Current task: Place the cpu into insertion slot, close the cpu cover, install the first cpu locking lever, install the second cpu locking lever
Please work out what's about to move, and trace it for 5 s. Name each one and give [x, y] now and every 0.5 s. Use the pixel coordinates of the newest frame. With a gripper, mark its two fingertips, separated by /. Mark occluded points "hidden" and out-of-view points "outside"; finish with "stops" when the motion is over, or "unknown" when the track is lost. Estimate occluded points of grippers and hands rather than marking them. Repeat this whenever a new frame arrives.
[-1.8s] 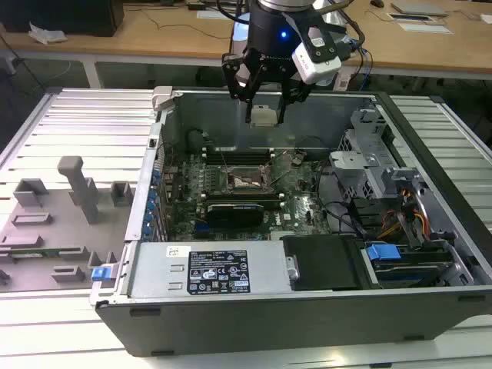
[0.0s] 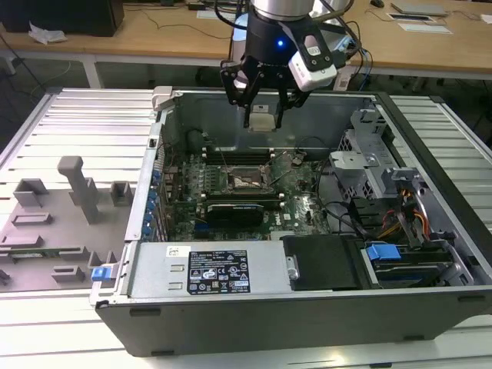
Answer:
silver square CPU: [262, 122] [261, 124] [261, 126] [260, 128] [259, 131] [257, 133] [256, 136] [255, 138] stops
gripper: [275, 125]/[248, 124] [274, 127]/[248, 126] [274, 128]/[247, 127] [273, 131]/[247, 130] [272, 134]/[246, 133] [270, 137]/[244, 136] [268, 139]/[243, 138] [268, 142]/[243, 141] [268, 144]/[243, 140] stops

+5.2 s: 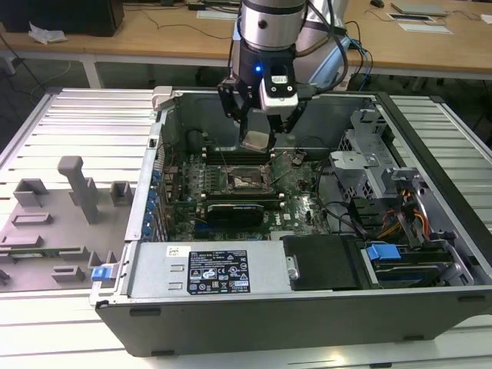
gripper: [269, 146]/[245, 139] [269, 148]/[246, 139] [269, 149]/[247, 139] [268, 150]/[248, 139] [268, 151]/[249, 139] [267, 153]/[250, 140] [265, 156]/[252, 141] [264, 157]/[253, 142] [263, 158]/[253, 142] stops

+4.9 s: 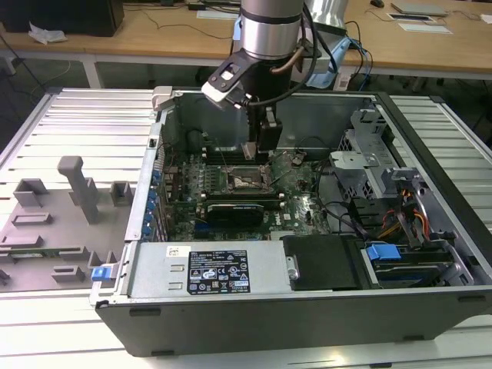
silver square CPU: [256, 151] [257, 152] [258, 152] [258, 153] [256, 154] [255, 156] [254, 158] [252, 160] [251, 161] [249, 163] [249, 165]
gripper: [260, 161]/[255, 144] [262, 162]/[257, 146] [261, 163]/[257, 147] [262, 162]/[258, 146] [261, 164]/[258, 148] [259, 165]/[257, 149] [255, 167]/[253, 151] [252, 171]/[250, 155] [251, 173]/[249, 157] stops

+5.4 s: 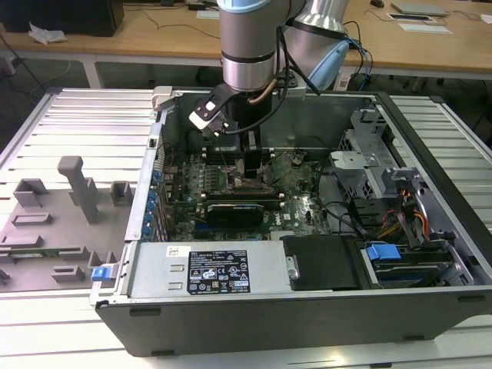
silver square CPU: [248, 167] [248, 169] [248, 171] [248, 173] [247, 174] stops
gripper: [250, 177]/[248, 161] [250, 179]/[248, 163] [250, 181]/[247, 165] [249, 183]/[247, 167] [249, 184]/[247, 169] stops

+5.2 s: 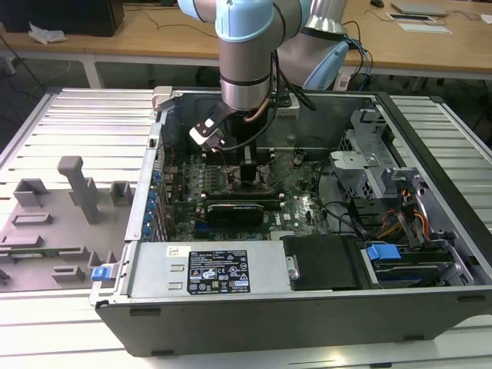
gripper: [247, 187]/[246, 171] [247, 187]/[246, 171] [247, 188]/[246, 170] [247, 187]/[246, 169] [248, 184]/[246, 167] [248, 183]/[246, 166] [248, 182]/[246, 169] [247, 175]/[247, 175] [247, 175]/[247, 175] [248, 170]/[248, 170] [248, 165]/[248, 164]

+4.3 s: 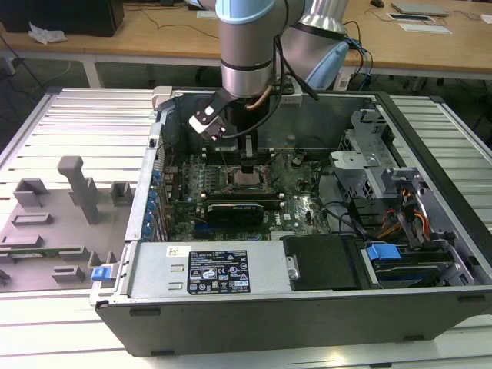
gripper: [248, 172]/[248, 172] [248, 167]/[248, 167] [249, 162]/[248, 162] [249, 158]/[249, 158] [249, 158]/[249, 158] [249, 158]/[249, 158] [249, 158]/[249, 158] [249, 158]/[249, 158] [249, 155]/[249, 154] [251, 155]/[251, 154] [261, 155]/[261, 154]

